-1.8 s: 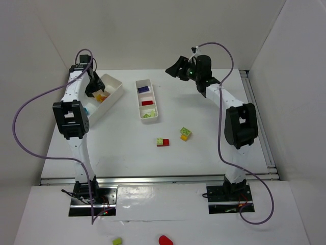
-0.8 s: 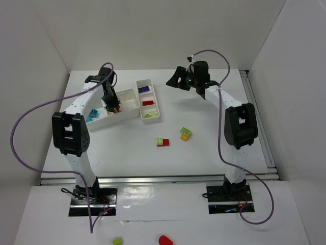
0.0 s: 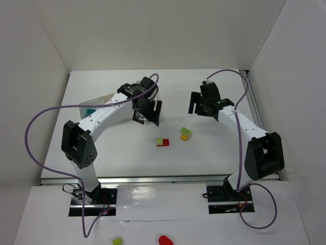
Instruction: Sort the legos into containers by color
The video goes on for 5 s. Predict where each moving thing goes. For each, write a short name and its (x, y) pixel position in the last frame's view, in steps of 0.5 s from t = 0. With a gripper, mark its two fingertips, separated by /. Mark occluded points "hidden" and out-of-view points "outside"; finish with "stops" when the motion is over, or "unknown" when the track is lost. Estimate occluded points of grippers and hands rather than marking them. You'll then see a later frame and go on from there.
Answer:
small lime green brick: (159, 141) (159, 141) (158, 141) (153, 122) (155, 116) (156, 116) (158, 115) (152, 109) (149, 107) (148, 109) (150, 111)
red brick: (163, 143) (163, 143) (162, 143) (158, 123) (161, 115) (162, 115) (164, 115) (175, 113) (180, 109) (176, 101) (159, 90)
robot's left gripper: (144, 123)/(157, 125) (153, 140)/(164, 141) (156, 141)/(161, 141) (152, 125)/(157, 125) (153, 116)/(158, 115) (155, 115)/(160, 114) (155, 115)/(160, 114) (150, 111)/(154, 109) (147, 106)/(152, 105) (141, 109)/(154, 107) (132, 87)/(146, 84)
robot's right gripper: (189, 111)/(203, 113) (193, 109)/(206, 112) (192, 111)/(205, 113) (184, 115)/(197, 116) (172, 113)/(181, 115) (163, 112)/(171, 115) (164, 113)/(167, 114) (178, 111)/(181, 113) (180, 107)/(184, 109) (180, 103)/(183, 105) (159, 89)/(162, 90)

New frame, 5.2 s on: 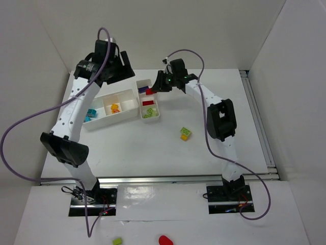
red brick: (151, 91) (149, 97) (148, 100) (148, 100) (148, 100) (148, 100) hidden hidden hidden hidden hidden
wide lime green brick: (186, 132) (186, 132) (186, 132) (186, 132) (186, 132) (184, 129) (181, 119) (178, 114) stops
yellow brick: (185, 136) (185, 136) (185, 136) (185, 136) (184, 136) (183, 132) (179, 122) (175, 117) stops
robot's left gripper: (121, 79)/(134, 75) (119, 86)/(132, 82) (127, 89)/(140, 86) (138, 101)/(150, 99) (138, 100)/(150, 99) (138, 100)/(150, 99) (147, 112)/(160, 115) (161, 114)/(172, 122) (164, 114)/(174, 122) (169, 119)/(172, 122) (169, 119)/(172, 121)
robot's right gripper: (151, 90)/(155, 91) (143, 91)/(151, 91) (168, 93)/(175, 94) (182, 126)/(193, 123) (181, 134)/(190, 129) (183, 135)/(188, 132) (180, 117)/(184, 116) (177, 115)/(179, 116) stops

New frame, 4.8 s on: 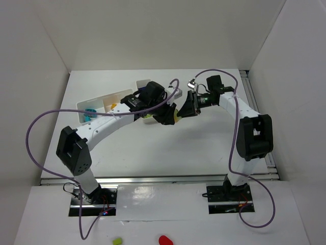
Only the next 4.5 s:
wide lime green brick: (178, 114) (177, 113) (181, 108) (175, 96) (167, 96) (152, 99) (147, 108) (145, 111) stops
yellow brick: (175, 117) (171, 117) hidden hidden (111, 103) stops
robot's left gripper: (170, 120)/(173, 122) (165, 119)/(168, 121) (142, 112)/(146, 114) (112, 103)/(116, 102) (105, 103)/(120, 98) (99, 90)/(115, 84) (100, 93)/(116, 86) (101, 93)/(117, 86) (103, 93)/(118, 87) (104, 93)/(119, 87)
robot's right gripper: (177, 114)/(179, 116) (178, 113)/(179, 114) (180, 109)/(183, 110) (174, 97)/(178, 99) (165, 99)/(169, 99) (149, 100)/(153, 100) (144, 109)/(153, 107) (182, 81)/(198, 83) (211, 95)/(226, 100) (214, 96)/(230, 102)

